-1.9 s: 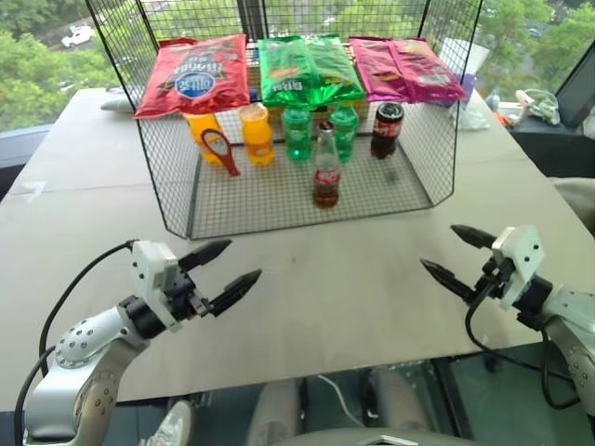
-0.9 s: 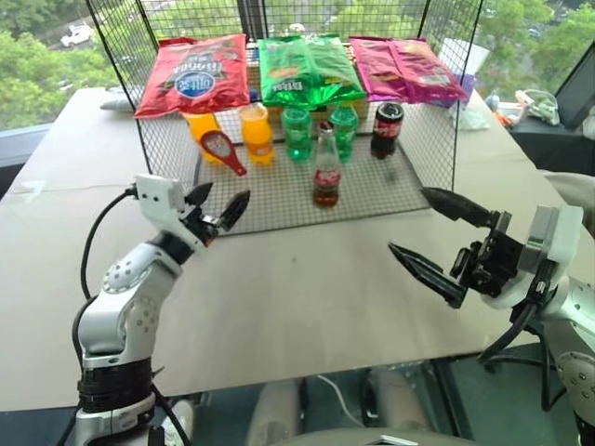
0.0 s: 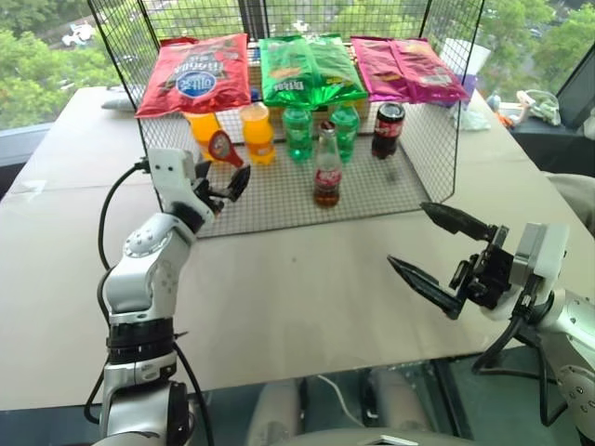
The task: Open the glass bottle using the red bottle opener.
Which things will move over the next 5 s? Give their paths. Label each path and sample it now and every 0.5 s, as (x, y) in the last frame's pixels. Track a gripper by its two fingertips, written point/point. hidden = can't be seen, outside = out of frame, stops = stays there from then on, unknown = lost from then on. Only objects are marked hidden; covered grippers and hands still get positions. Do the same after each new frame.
red bottle opener: (224, 149) (225, 149) (244, 169) (262, 188) (284, 212) (306, 223) (314, 228) (316, 231) (315, 230) (356, 214) (387, 197)
left gripper: (211, 161)/(250, 165) (223, 156)/(232, 156) (242, 175)/(249, 176) (261, 194)/(267, 197) (283, 214)/(287, 217) (305, 223)/(310, 227) (313, 229)/(318, 232) (316, 231)/(320, 235) (312, 232)/(317, 238) (276, 198)/(300, 214) (274, 167)/(305, 185)
right gripper: (420, 204)/(387, 256) (418, 204)/(386, 256) (407, 208)/(377, 256) (396, 212)/(367, 257) (378, 220)/(353, 256) (352, 236)/(338, 266) (336, 242)/(325, 264) (329, 248)/(321, 260) (327, 250)/(319, 259) (366, 225)/(361, 233) (401, 204)/(396, 210)

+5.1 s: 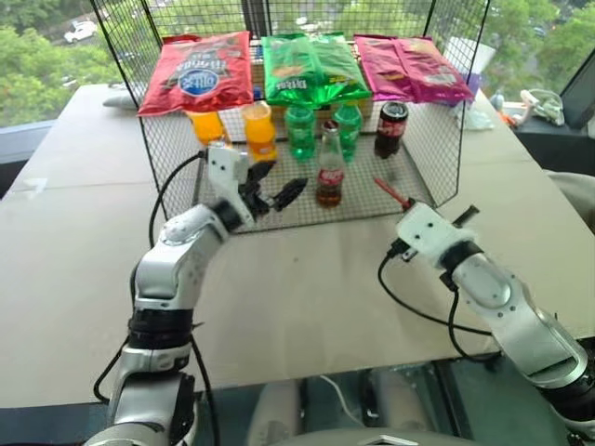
red bottle opener: (392, 193) (395, 193) (399, 187) (409, 169) (399, 164) (388, 165) (379, 168) (369, 171) stops
glass cola bottle: (330, 168) (330, 168) (331, 172) (340, 186) (350, 200) (353, 207) stops
metal bottle cap: (331, 125) (331, 125) (333, 129) (339, 140) (355, 157) (359, 166) (357, 165) stops
left gripper: (276, 161)/(308, 179) (309, 157)/(339, 179) (332, 162)/(354, 174) (340, 172)/(363, 189) (350, 184)/(371, 208) (353, 189)/(375, 216) (354, 187)/(378, 216) (356, 185)/(381, 215) (357, 183)/(375, 203) stops
right gripper: (407, 201)/(403, 206) (410, 201)/(405, 206) (416, 195)/(410, 201) (426, 177)/(419, 184) (418, 171)/(411, 177) (408, 170)/(401, 177) (399, 173)/(392, 179) (390, 175)/(383, 182) (391, 173)/(383, 180) (391, 174)/(383, 180) (386, 175)/(379, 182)

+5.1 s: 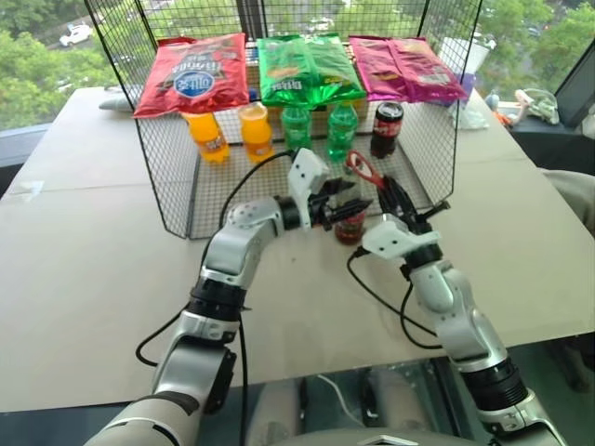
red bottle opener: (365, 170) (381, 166) (394, 161) (364, 161) (362, 168) (368, 167) (379, 164) (383, 160) (424, 149) (384, 229) (386, 237)
metal bottle cap: (354, 164) (355, 163) (356, 163) (355, 162) (353, 162) (357, 164) (364, 166) (363, 166) (339, 283) hidden hidden
right gripper: (385, 176)/(377, 182) (402, 168)/(395, 175) (416, 159)/(410, 167) (385, 165)/(378, 173) (383, 172)/(376, 179) (390, 165)/(384, 173) (403, 155)/(398, 164) (406, 151)/(402, 162) (440, 157)/(434, 164) (390, 233)/(378, 238) (421, 228)/(389, 231)

